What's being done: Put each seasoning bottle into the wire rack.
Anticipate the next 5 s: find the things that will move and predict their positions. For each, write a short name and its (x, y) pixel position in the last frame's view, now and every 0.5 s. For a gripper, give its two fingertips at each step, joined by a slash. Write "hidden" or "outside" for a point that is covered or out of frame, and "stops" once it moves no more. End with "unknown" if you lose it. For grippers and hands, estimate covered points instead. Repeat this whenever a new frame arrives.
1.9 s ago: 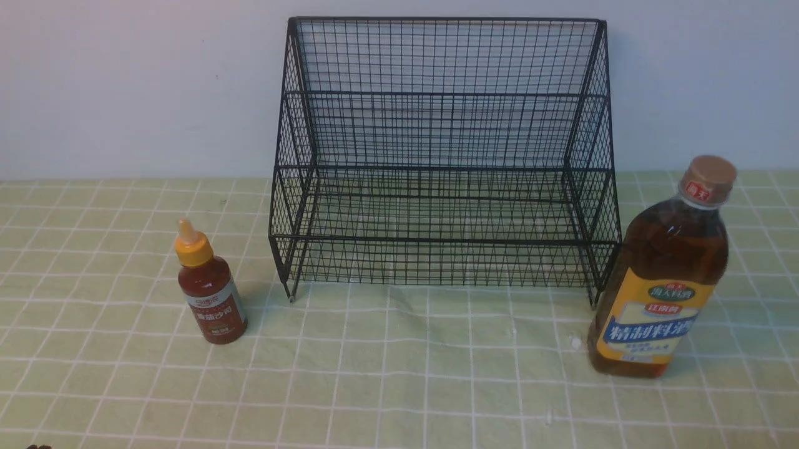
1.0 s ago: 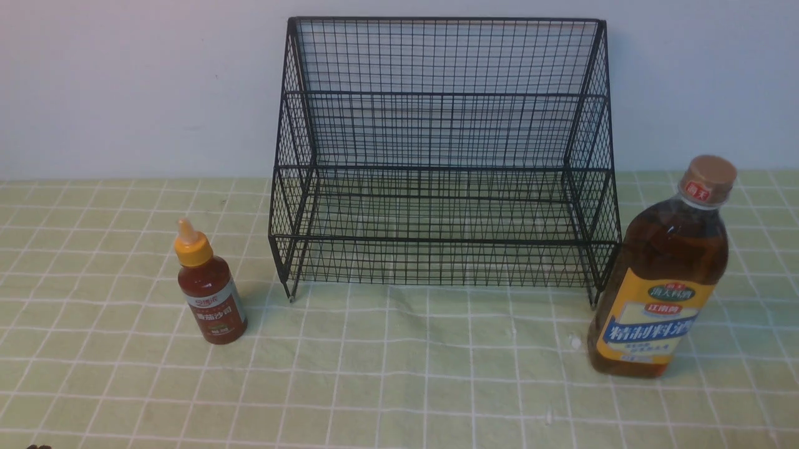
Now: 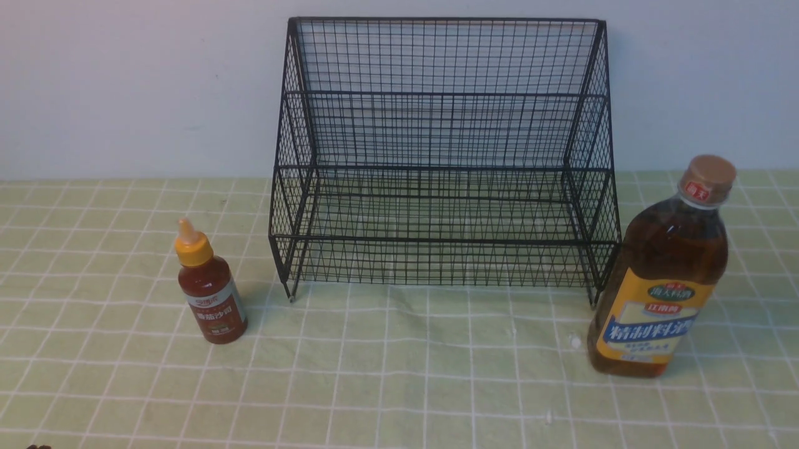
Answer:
large cooking wine bottle with yellow label: (663, 274) (663, 274) (663, 274) (676, 273) (690, 272) (689, 253) (633, 166) (584, 78) (567, 44) (557, 103) (540, 129)
robot's right gripper: outside outside (679, 139)/(732, 131) (652, 184)/(725, 171) (674, 208)/(718, 200) (735, 183)/(783, 173) outside outside outside (557, 8)/(592, 2) (532, 55)/(566, 49)

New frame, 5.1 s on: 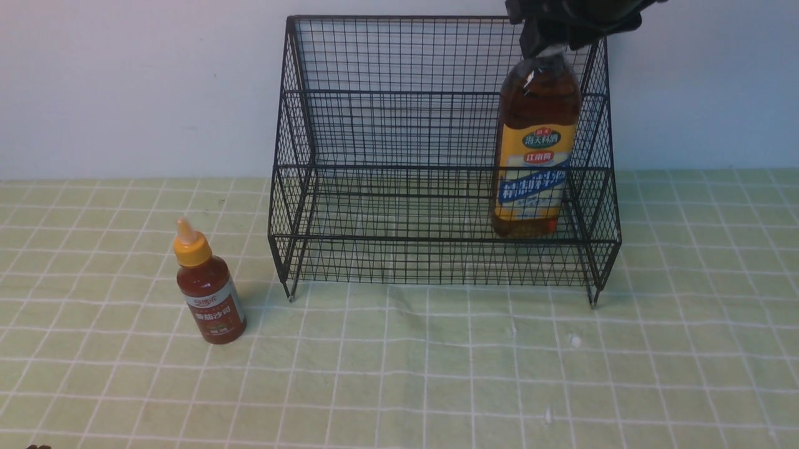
robot's left gripper: outside outside outside outside outside outside outside outside outside (75, 276)/(75, 276) (159, 216)/(159, 216)
robot's right gripper: (528, 45)/(568, 39) outside outside outside outside outside stops

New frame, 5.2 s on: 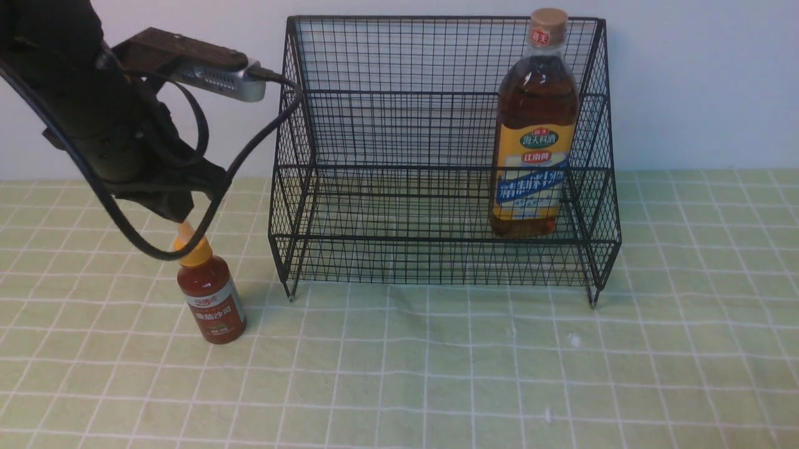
small red sauce bottle with yellow cap: (210, 288) (210, 288) (210, 288) (191, 215) (252, 151) (304, 139) (304, 150) (311, 180) (322, 207) stops
robot's left gripper: (182, 213)/(185, 214) (168, 208)/(226, 227) (181, 258)/(226, 270) (160, 240)/(190, 249) (229, 86)/(263, 93) (286, 117)/(316, 123) (281, 128)/(311, 133) (297, 146)/(326, 151) (314, 189)/(340, 194) (301, 171)/(340, 178) (225, 65)/(225, 65)

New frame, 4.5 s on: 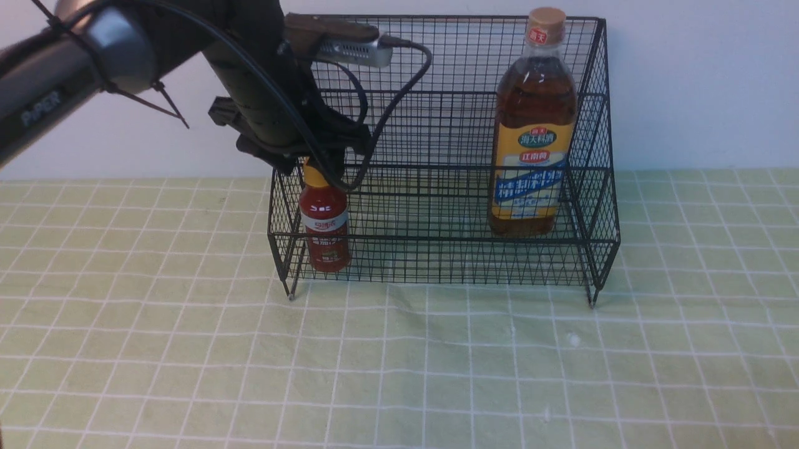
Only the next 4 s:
robot's left gripper: (301, 171)/(340, 178) (225, 65)/(225, 65) (163, 160)/(163, 160) (103, 198)/(103, 198) (0, 355)/(0, 355) outside outside stops

